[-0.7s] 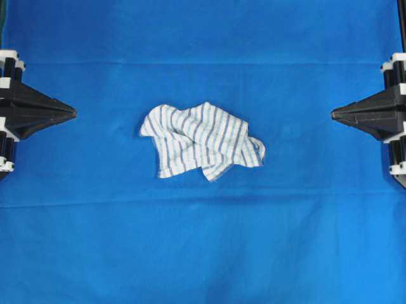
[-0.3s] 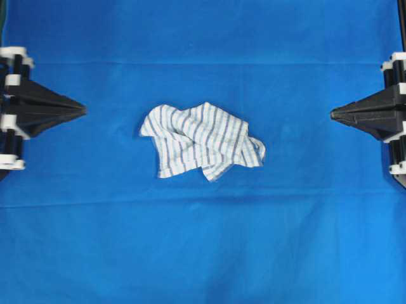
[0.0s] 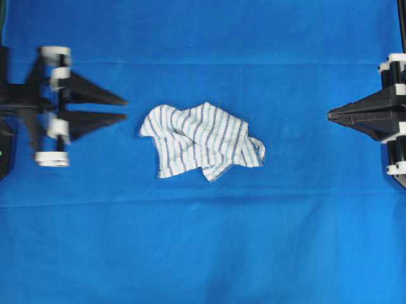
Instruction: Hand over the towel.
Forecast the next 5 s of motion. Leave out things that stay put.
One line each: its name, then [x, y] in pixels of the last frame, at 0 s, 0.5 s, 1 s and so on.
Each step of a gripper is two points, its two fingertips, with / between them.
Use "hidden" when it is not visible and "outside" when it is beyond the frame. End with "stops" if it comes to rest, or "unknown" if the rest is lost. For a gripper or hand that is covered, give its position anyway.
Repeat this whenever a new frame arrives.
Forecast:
white towel with blue stripes: [200, 139] [200, 139] [200, 139] [204, 134] [208, 128] [211, 122] [201, 124] [199, 124] [193, 123] [185, 123] [179, 122]
robot's left gripper: [122, 99]/[122, 115] [191, 111]/[191, 158] [206, 133]/[206, 173] [206, 143]/[206, 162] [209, 130]/[209, 135] [197, 103]/[197, 109] [192, 104]/[192, 110] [193, 103]/[193, 109] [195, 101]/[195, 108] [195, 102]/[195, 108] [197, 97]/[196, 114]
robot's right gripper: [321, 123]/[320, 109] [314, 127]/[313, 113] [305, 130]/[304, 117] [305, 131]/[304, 117] [305, 131]/[304, 117] [305, 130]/[304, 116] [296, 129]/[295, 115] [241, 147]/[239, 93] [176, 143]/[179, 92] [175, 136]/[177, 103] [178, 128]/[179, 111]

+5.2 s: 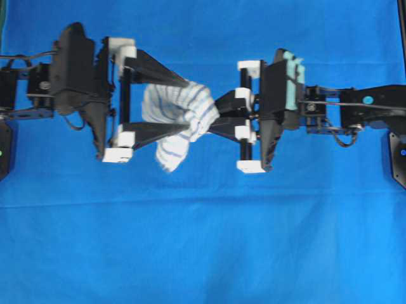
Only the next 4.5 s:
white towel with blue stripes: [180, 120] [198, 118] [209, 119] [198, 132] [200, 135] stops
robot's left gripper: [189, 79]/[189, 129] [126, 69]/[121, 133] [127, 70]/[122, 134] [127, 70]/[122, 134] [127, 70]/[122, 134] [127, 71]/[122, 134] [127, 70]/[122, 134] [124, 72]/[119, 135] [57, 74]/[49, 136] [29, 93]/[22, 148]
robot's right gripper: [185, 127]/[185, 110] [226, 125]/[226, 108] [211, 127]/[212, 112] [205, 147]/[206, 134] [202, 149]/[204, 135] [205, 152]/[209, 113] [228, 128]/[231, 78] [242, 124]/[245, 73] [315, 125]/[316, 71] [343, 144]/[343, 97]

